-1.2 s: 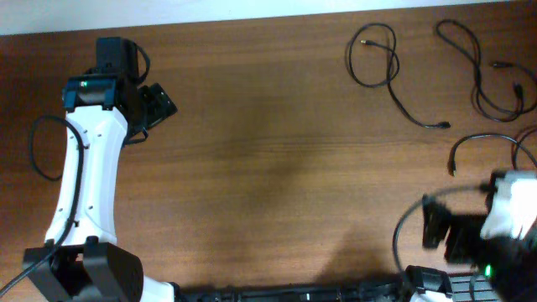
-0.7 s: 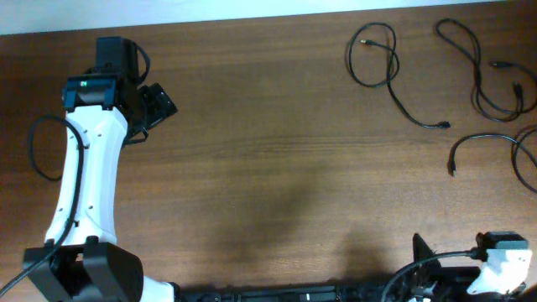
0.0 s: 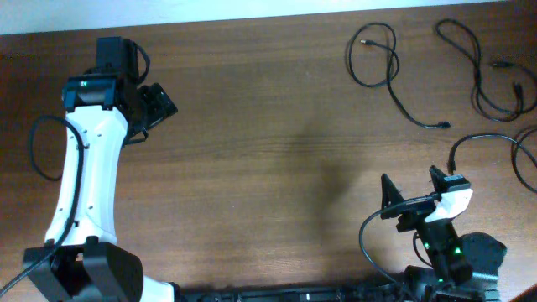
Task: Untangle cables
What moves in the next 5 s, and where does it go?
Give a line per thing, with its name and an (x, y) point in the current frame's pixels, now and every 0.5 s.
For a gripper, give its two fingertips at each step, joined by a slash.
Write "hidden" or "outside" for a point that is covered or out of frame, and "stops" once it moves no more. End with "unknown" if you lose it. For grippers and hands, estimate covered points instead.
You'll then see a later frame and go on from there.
robot's left gripper: (126, 137)/(164, 111) (126, 137)/(164, 111) (126, 137)/(164, 111) (126, 137)/(164, 111) (142, 121)/(185, 104) (138, 177)/(183, 174) (142, 180)/(187, 178) stops
robot's right gripper: (385, 175)/(430, 166) (386, 163)/(424, 163) stops

